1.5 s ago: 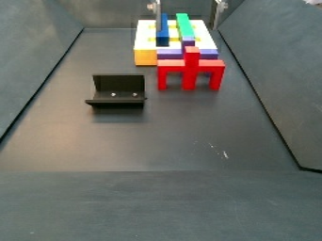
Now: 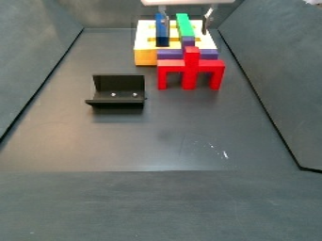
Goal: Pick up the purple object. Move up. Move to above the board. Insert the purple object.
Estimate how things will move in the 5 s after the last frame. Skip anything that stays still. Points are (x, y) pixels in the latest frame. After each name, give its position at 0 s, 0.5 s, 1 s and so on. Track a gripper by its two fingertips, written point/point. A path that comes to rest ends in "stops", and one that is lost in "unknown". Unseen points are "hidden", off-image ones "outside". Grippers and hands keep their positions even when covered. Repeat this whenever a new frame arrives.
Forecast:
purple three-legged block: (188, 58) (188, 58) (188, 58) (188, 57) (190, 56) (190, 56) (189, 55) (192, 38) (198, 2) hidden hidden
gripper: (168, 33)/(202, 32) (172, 38)/(205, 37) (174, 42)/(207, 40) (180, 44)/(201, 43) (183, 43)/(197, 42) (183, 43)/(197, 43) (183, 42)/(197, 42) (184, 23)/(199, 22) outside outside outside

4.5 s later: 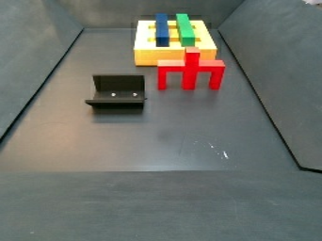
purple three-legged block: hidden hidden hidden (176, 3) (174, 4) (171, 5) (174, 7) (174, 10) (174, 11) stops

